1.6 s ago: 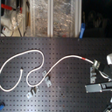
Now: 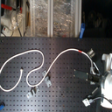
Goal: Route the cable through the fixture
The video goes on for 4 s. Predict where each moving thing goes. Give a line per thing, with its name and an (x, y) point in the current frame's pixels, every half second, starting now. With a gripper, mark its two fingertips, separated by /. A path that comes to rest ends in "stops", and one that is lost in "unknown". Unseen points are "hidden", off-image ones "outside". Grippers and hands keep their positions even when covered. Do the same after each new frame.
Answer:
white cable with red band: (43, 67) (43, 67) (42, 67) (41, 66) (41, 66) (41, 66) stops
robot's right gripper: (96, 76)/(96, 75) (94, 75)/(94, 74) (90, 76)/(90, 75) (87, 78)/(87, 76) (87, 78)/(87, 77) (87, 77)/(87, 76) (86, 76)/(86, 74) (82, 76)/(82, 75) (82, 76)/(82, 75)

